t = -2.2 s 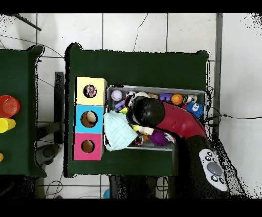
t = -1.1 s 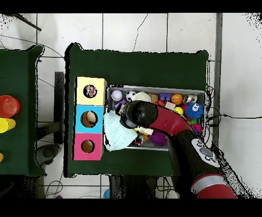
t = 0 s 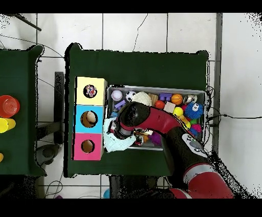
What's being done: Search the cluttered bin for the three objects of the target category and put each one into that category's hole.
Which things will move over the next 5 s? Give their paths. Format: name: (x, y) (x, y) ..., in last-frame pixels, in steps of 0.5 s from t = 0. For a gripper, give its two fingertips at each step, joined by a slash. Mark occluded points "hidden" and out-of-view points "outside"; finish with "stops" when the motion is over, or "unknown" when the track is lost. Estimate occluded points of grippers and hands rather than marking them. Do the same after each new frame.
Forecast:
light blue cloth: (118, 134) (118, 135) (118, 135) (118, 135) (121, 134) (130, 139) (135, 141) (137, 142) (138, 140) stops
robot gripper: (112, 134)/(115, 122) (113, 131)/(114, 127) (113, 131)/(114, 127) (113, 131)/(114, 127) (119, 130)/(120, 127) (124, 138)/(125, 134) (127, 141)/(128, 138) (127, 140)/(127, 137) (128, 135)/(129, 131) stops

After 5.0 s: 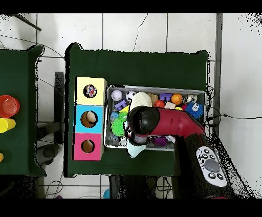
light blue cloth: (138, 139) (138, 137) (141, 132) (147, 122) (153, 103) (150, 100) (145, 102) (137, 98) (131, 94) (128, 89) (128, 88)
robot gripper: (129, 134)/(130, 131) (131, 130)/(132, 127) (137, 125)/(138, 122) (144, 115)/(145, 112) (148, 102)/(150, 100) (144, 99)/(146, 96) (135, 103)/(137, 100) (126, 101)/(128, 98) (120, 103)/(124, 95) (115, 110)/(120, 97) (117, 118)/(120, 105)

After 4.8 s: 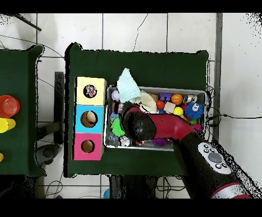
robot gripper: (113, 115)/(117, 102) (122, 123)/(126, 109) (130, 127)/(134, 114) (136, 127)/(142, 114) (141, 125)/(147, 112) (144, 119)/(153, 108) (141, 106)/(151, 101) (127, 104)/(138, 102) (127, 112)/(135, 104) (126, 117)/(133, 107) (126, 121)/(133, 111)

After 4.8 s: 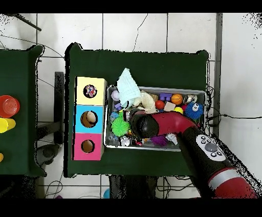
cream cloth: (147, 111) (147, 111) (147, 111) (147, 111) (147, 110) (147, 109) (147, 110) (145, 112) (139, 114) (131, 117) (124, 120)
yellow toy banana: (136, 126) hidden (135, 126) (136, 121) (135, 118) (134, 118) (134, 118) (134, 118) (134, 118) hidden (134, 118)
robot gripper: (125, 119)/(132, 109) (129, 125)/(135, 115) (134, 126)/(139, 115) (138, 123)/(144, 113) (140, 121)/(144, 114) (141, 120)/(144, 115) (142, 120)/(143, 117) (139, 122)/(140, 119) (131, 124)/(132, 121) (120, 127)/(121, 124) (112, 133)/(113, 130)

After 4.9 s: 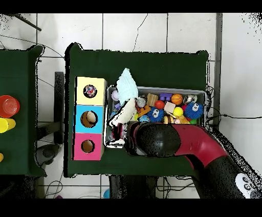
cream cloth: (124, 120) (124, 120) (130, 122) (133, 123) (134, 123) (135, 123) (136, 124) (137, 125) stops
robot gripper: (112, 133)/(113, 129) (111, 134)/(112, 131) (120, 136)/(121, 132) (126, 136)/(127, 132) (130, 135)/(131, 131) (134, 136)/(136, 131) (138, 139)/(143, 128) (151, 143)/(157, 131) (165, 145)/(175, 138) (160, 142)/(175, 141) (149, 142)/(164, 142)

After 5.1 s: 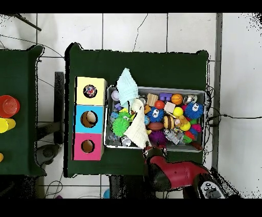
cream cloth: (138, 127) (141, 128) (143, 128) stops
robot gripper: (147, 142)/(162, 142) (151, 146)/(166, 145) (157, 147)/(171, 146) (170, 148)/(184, 148) (180, 153)/(194, 155) (182, 150)/(196, 152) (184, 152)/(197, 155) (185, 157)/(196, 158) (183, 155)/(194, 158) (184, 154)/(196, 157) (187, 152)/(199, 155)

